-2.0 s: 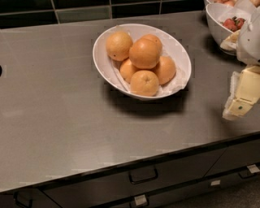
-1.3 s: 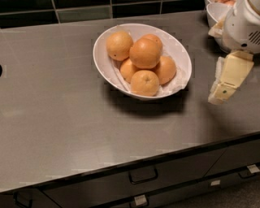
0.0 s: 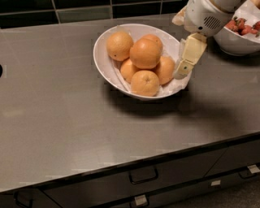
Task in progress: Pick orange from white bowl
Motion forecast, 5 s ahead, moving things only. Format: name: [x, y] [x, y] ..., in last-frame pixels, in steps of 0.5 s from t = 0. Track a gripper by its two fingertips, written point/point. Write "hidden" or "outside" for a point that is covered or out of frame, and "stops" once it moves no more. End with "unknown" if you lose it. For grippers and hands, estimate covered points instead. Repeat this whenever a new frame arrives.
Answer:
robot gripper: [177, 76]/[173, 21] [165, 75]/[161, 24] [157, 73]/[153, 25] [153, 72]/[150, 27] [151, 72]/[152, 30] [148, 73]/[152, 32] [146, 74]/[152, 33] [143, 71]/[148, 35] [142, 70]/[148, 35] [141, 70]/[147, 36] [140, 69]/[146, 38]

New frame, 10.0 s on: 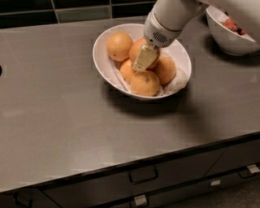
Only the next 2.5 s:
orange: [145, 54] [145, 54] [145, 54] [144, 53] [143, 52] [148, 38]
robot gripper: [137, 70]/[144, 41] [137, 69]/[144, 41] [136, 69]/[143, 41] [136, 68]/[142, 40] [135, 65]/[141, 36] [141, 53]/[144, 20]

